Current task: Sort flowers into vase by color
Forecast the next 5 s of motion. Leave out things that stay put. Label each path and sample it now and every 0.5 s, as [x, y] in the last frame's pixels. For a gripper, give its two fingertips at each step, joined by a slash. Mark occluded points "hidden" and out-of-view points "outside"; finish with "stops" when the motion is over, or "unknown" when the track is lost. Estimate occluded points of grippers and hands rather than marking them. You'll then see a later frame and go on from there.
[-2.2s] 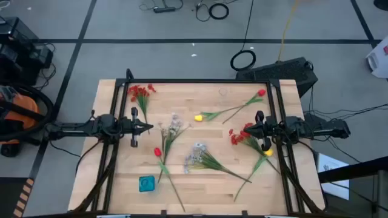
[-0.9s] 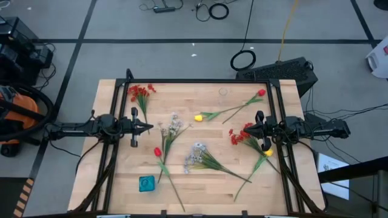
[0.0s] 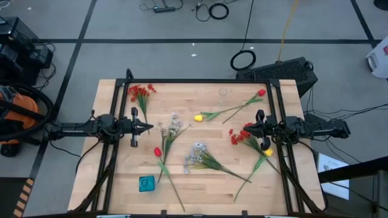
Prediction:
red flower bunch: [249, 141] [249, 141] [249, 141] [249, 141] [249, 141] [249, 141] [249, 141] [247, 140] [239, 133] [234, 114] [231, 96]
robot's right gripper: [243, 129]/[243, 129] [243, 129]/[243, 129] [245, 114]/[245, 114] [249, 123]/[250, 123] [256, 133]/[260, 130] [256, 143]/[260, 139] [255, 149]/[259, 145] [253, 148]/[254, 146] [244, 138]/[244, 138] [233, 119]/[233, 119] [227, 99]/[228, 99]

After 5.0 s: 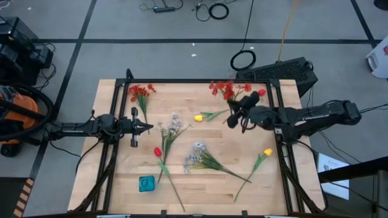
red flower bunch: [231, 96] [232, 73] [230, 67] [224, 71] [220, 76] [218, 80] stops
robot's left gripper: [153, 127]/[153, 127] [153, 127]/[153, 127] [153, 127]/[153, 127] [153, 127]/[153, 127] [153, 127]/[153, 127] [153, 127]/[153, 127] [153, 127]/[153, 127] [153, 126]/[153, 127] [155, 119]/[155, 119] [164, 120]/[165, 120] [165, 119]/[169, 122]
robot's right gripper: [227, 99]/[228, 99] [227, 74]/[227, 74] [223, 70]/[224, 70] [221, 77]/[221, 77] [221, 84]/[224, 82] [228, 91]/[234, 86] [239, 112]/[243, 110] [238, 115]/[241, 113] [239, 113]/[242, 111] stops

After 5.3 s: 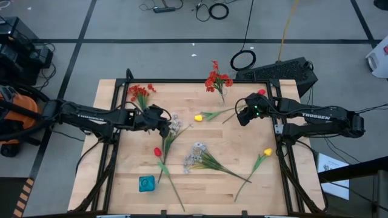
white flower bunch: [170, 139] [170, 139] [170, 139] [171, 138] [172, 128] [171, 111] [173, 113] [166, 129] [149, 142] [137, 156] [136, 165]
red tulip: [167, 173] [167, 173] [167, 173] [166, 174] [167, 167] [166, 162] stops
robot's left gripper: [167, 119]/[171, 123] [165, 135]/[170, 138] [163, 141]/[168, 144] [166, 142]/[169, 144] [169, 136]/[169, 136] [168, 114]/[169, 114] [174, 119]/[174, 120] [165, 135]/[165, 135] [150, 151]/[150, 151] [140, 164]/[140, 165] [139, 169]/[139, 169]
robot's right gripper: [240, 112]/[244, 109] [240, 112]/[244, 109] [242, 115]/[245, 113] [241, 116]/[245, 113] [237, 121]/[240, 118] [235, 126]/[238, 122] [234, 136]/[236, 132] [227, 149]/[229, 145] [225, 152]/[227, 148] stops

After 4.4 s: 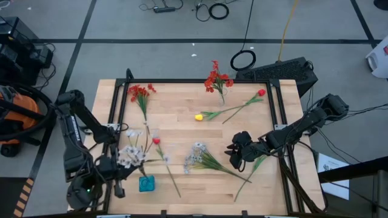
white flower bunch: [138, 154] [136, 163] [138, 163] [140, 161] [142, 167] [144, 171] [144, 172] [145, 173] [149, 176] [151, 179] [152, 177]
robot's left gripper: [141, 162]/[141, 163] [139, 168]/[139, 168] [139, 169]/[139, 170] [143, 167]/[143, 168] [144, 172]/[144, 172] [146, 175]/[146, 176] [146, 176]/[146, 177] [146, 176]/[146, 178] [146, 175]/[147, 182] [142, 171]/[142, 179] [142, 158]/[142, 165]

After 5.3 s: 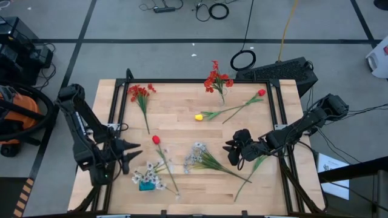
white flower bunch: [153, 175] [154, 174] [154, 173] [154, 173] [154, 173] [154, 173] [154, 173] [154, 172] [153, 171] [152, 169] [152, 167]
robot's left gripper: [141, 145]/[142, 151] [138, 134]/[141, 138] [138, 125]/[142, 129] [141, 119]/[145, 123] [148, 121]/[151, 125] stops
robot's right gripper: [223, 147]/[225, 144] [222, 140]/[225, 137] [221, 133]/[225, 130] [221, 128]/[225, 125] [227, 119]/[232, 118] [238, 106]/[242, 107] [245, 105]/[249, 106] [249, 105]/[253, 107] [253, 93]/[255, 94] stops

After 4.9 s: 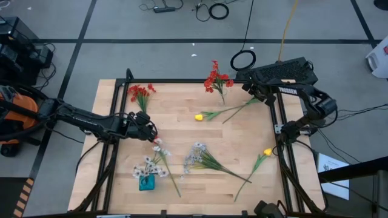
red tulip: [248, 104] [246, 104] [248, 106] [250, 101] [256, 85] [250, 70] [239, 65] [233, 69] [232, 74] [231, 79] [231, 83]
yellow tulip: [216, 113] [216, 113] [217, 114] [217, 116] [217, 126] stops
robot's right gripper: [252, 94]/[256, 97] [250, 99]/[252, 100] [249, 100]/[249, 100] [251, 90]/[251, 90] [258, 76]/[258, 76] [252, 60]/[252, 60] [240, 56]/[240, 56] [230, 60]/[230, 60] [221, 68]/[222, 67] [227, 69]/[231, 67] [230, 80]/[235, 77]

